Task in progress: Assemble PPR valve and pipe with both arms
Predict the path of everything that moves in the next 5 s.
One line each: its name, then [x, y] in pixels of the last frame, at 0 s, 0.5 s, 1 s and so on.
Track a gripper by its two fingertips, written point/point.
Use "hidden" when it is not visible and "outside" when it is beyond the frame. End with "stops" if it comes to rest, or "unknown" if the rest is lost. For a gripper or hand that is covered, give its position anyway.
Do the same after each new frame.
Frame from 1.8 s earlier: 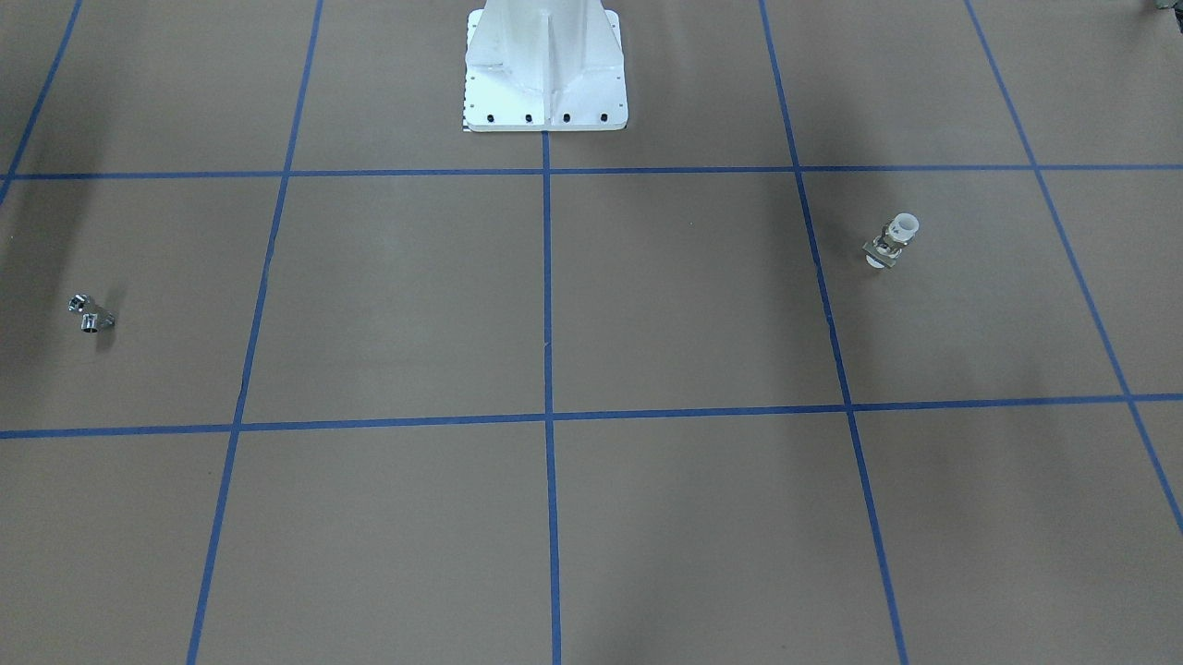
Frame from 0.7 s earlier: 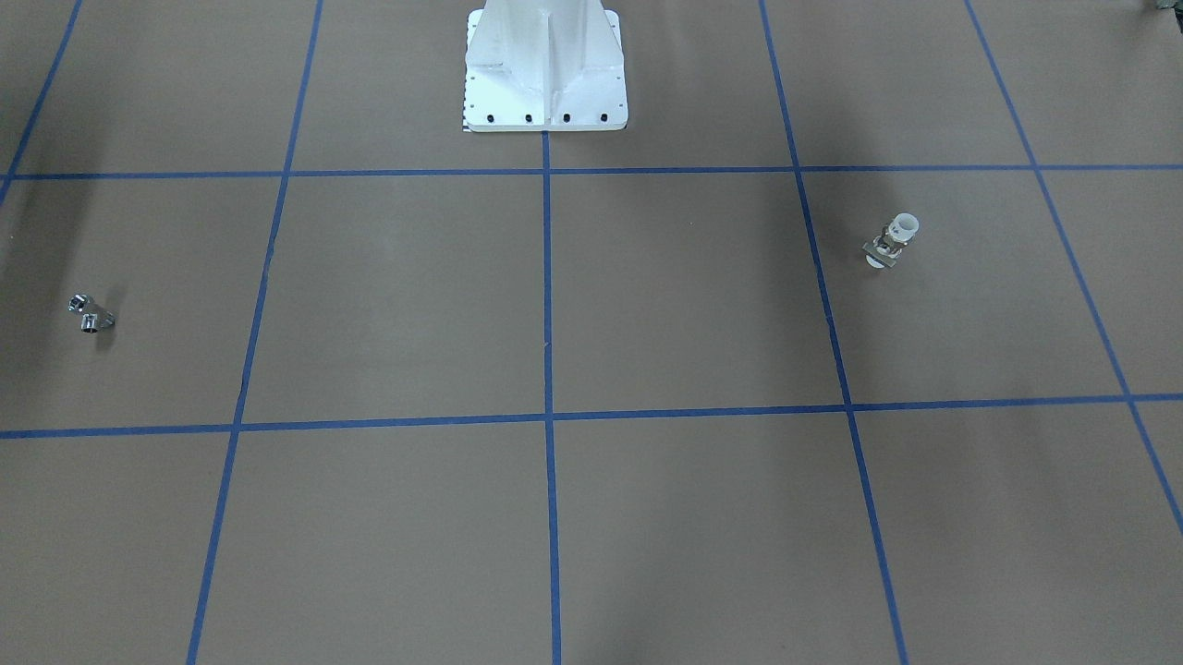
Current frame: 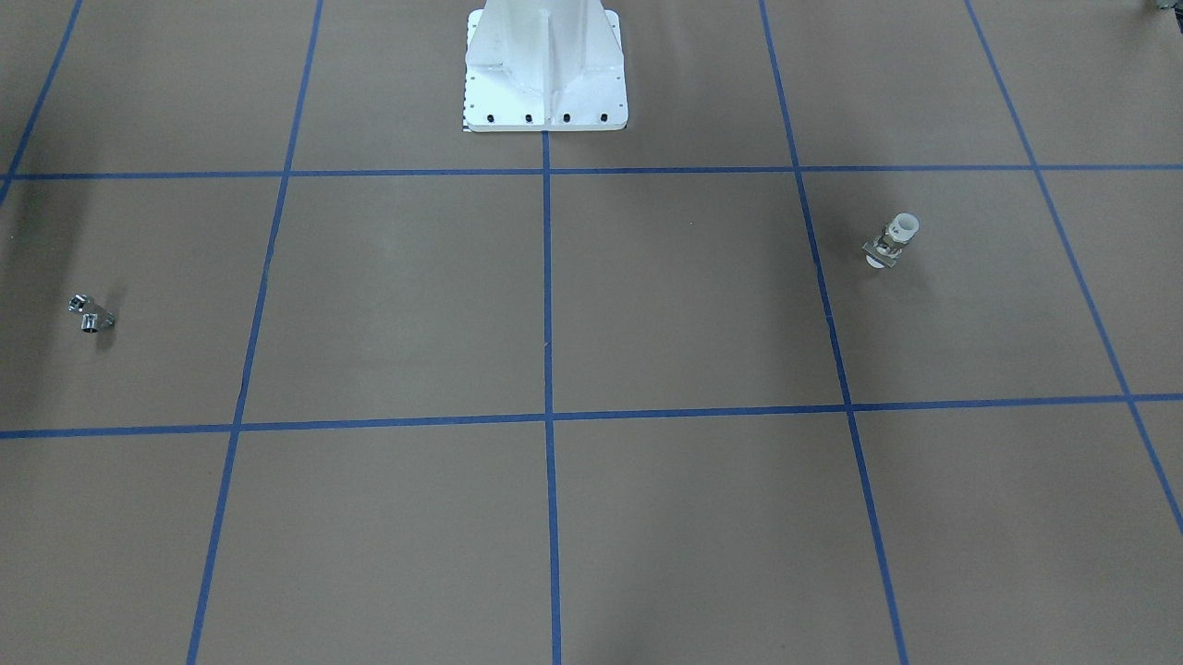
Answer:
white PPR valve: [891, 240] [891, 240] [891, 240] [891, 240] [891, 240] [891, 240] [891, 240] [891, 239] [891, 238] [845, 248] [784, 260]
robot's left gripper: outside outside/[1136, 301] [1057, 259]/[992, 235] [957, 235]/[896, 219] [933, 241]/[872, 227] [924, 253]/[864, 241] [924, 254]/[868, 242] [924, 253]/[872, 243] [910, 250]/[881, 245] [898, 250]/[869, 244] [825, 271]/[793, 266]

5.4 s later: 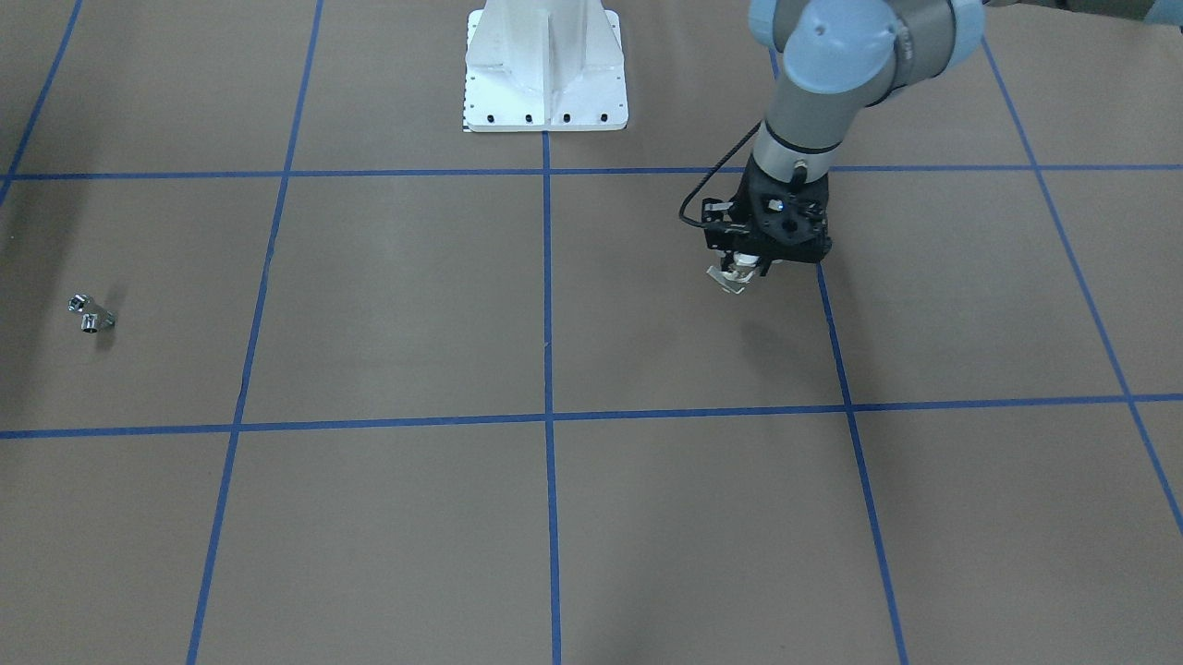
white PPR valve: [737, 270] [666, 292] [594, 314] [540, 331] stops
robot's left gripper: [749, 279]/[716, 276] [617, 302]/[583, 301] [561, 340]/[527, 339] [554, 347]/[521, 346] [560, 348]/[526, 347] [573, 344]/[510, 341] [621, 325]/[547, 317] [823, 269]/[744, 250] [1143, 271]/[1043, 246] outside outside
robot's right gripper: outside outside outside outside outside outside outside outside outside [15, 282]/outside [65, 304]/outside

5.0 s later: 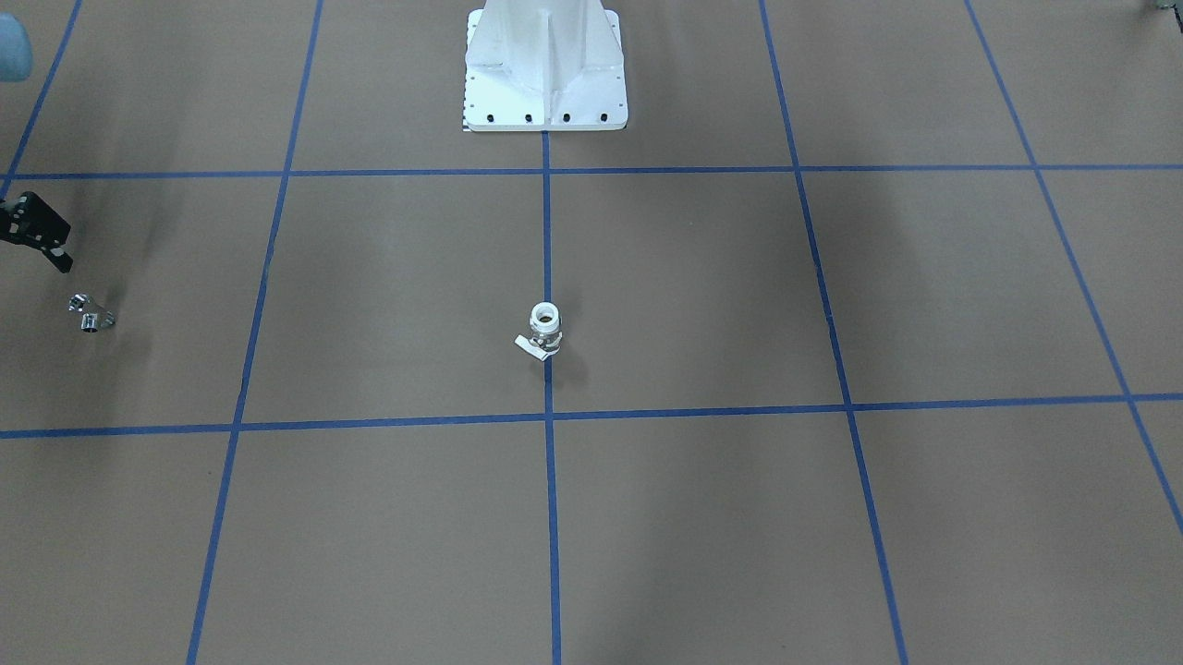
chrome pipe fitting: [91, 314] [91, 314] [91, 314] [92, 314] [94, 314] [128, 327] [184, 350] [248, 365] [368, 329] [488, 293] [514, 300]
robot's right gripper: [62, 302]/outside [98, 331]/[27, 344] [107, 336]/[57, 346] [102, 336]/[58, 345] [95, 338]/[64, 344] [121, 349]/[99, 355] [197, 379]/[175, 387] [282, 371]/[258, 379] [411, 314]/[387, 315] [510, 304]/[488, 298] [544, 306]/[523, 299]

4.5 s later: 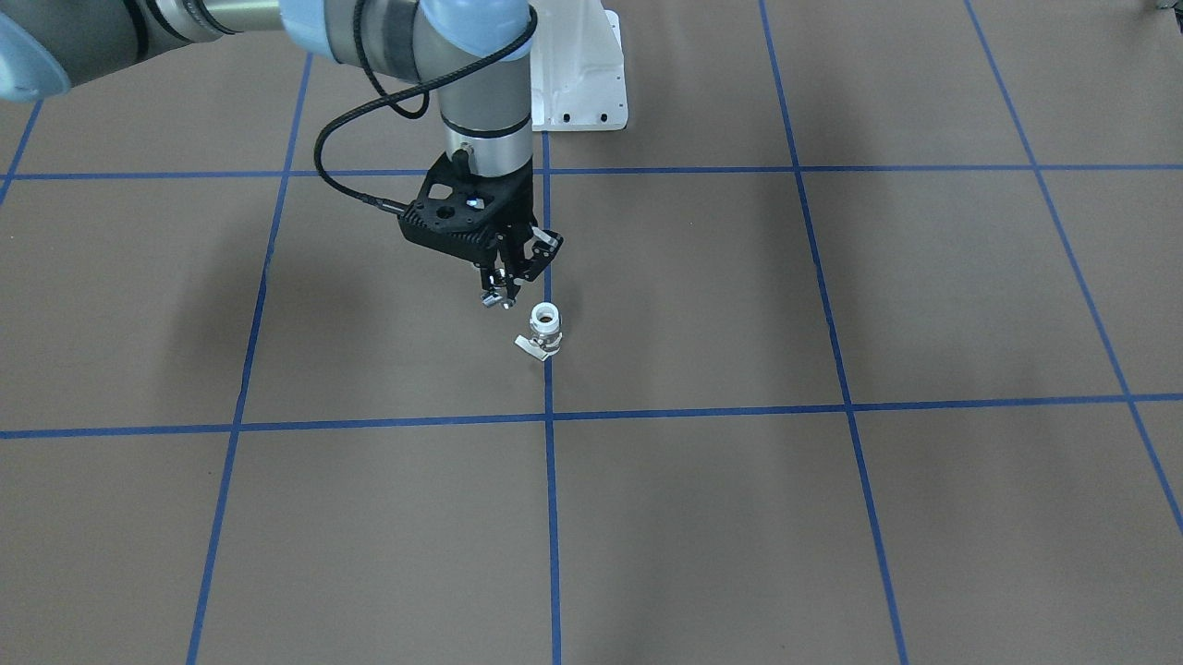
chrome pipe fitting: [499, 290] [515, 301] [531, 311] [543, 319] [542, 318] [541, 313] stops
robot's right gripper: [517, 304]/[494, 297] [545, 308]/[524, 301] [564, 323]/[543, 317] [565, 333]/[544, 326] [558, 327]/[537, 320] [558, 325]/[537, 317] [561, 319]/[540, 312] [558, 320]/[537, 313] stops

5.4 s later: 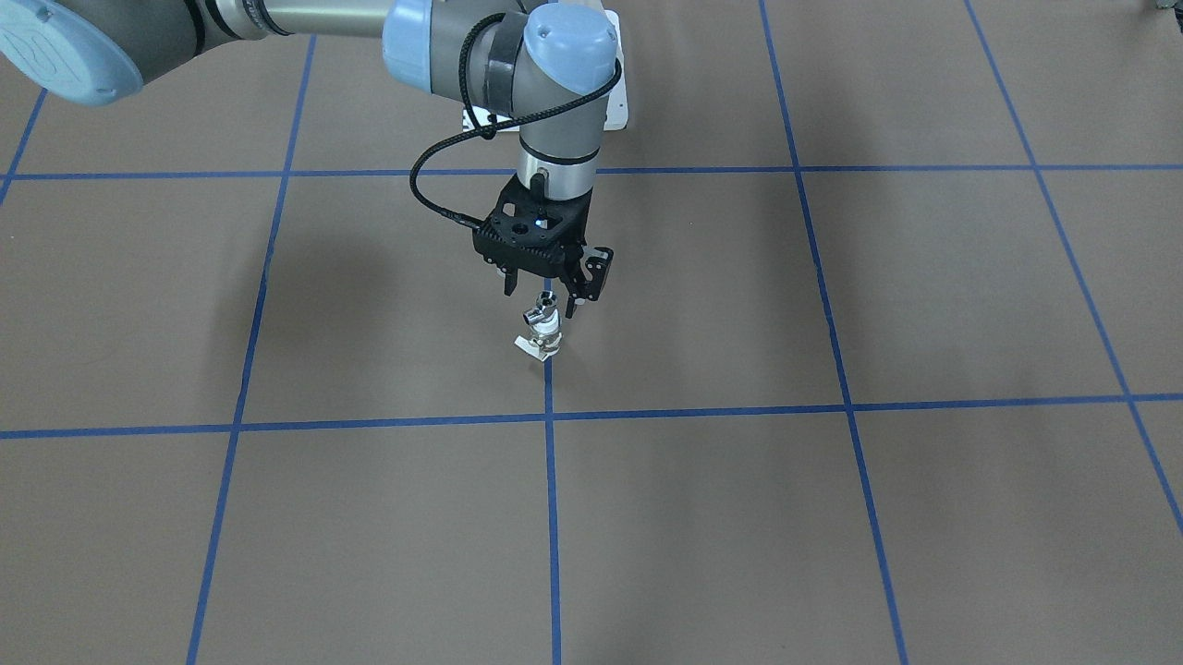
robot's right gripper: [571, 322]/[521, 306] [580, 313]/[506, 296] [464, 357]/[374, 349] [122, 431]/[3, 447] outside outside outside stops

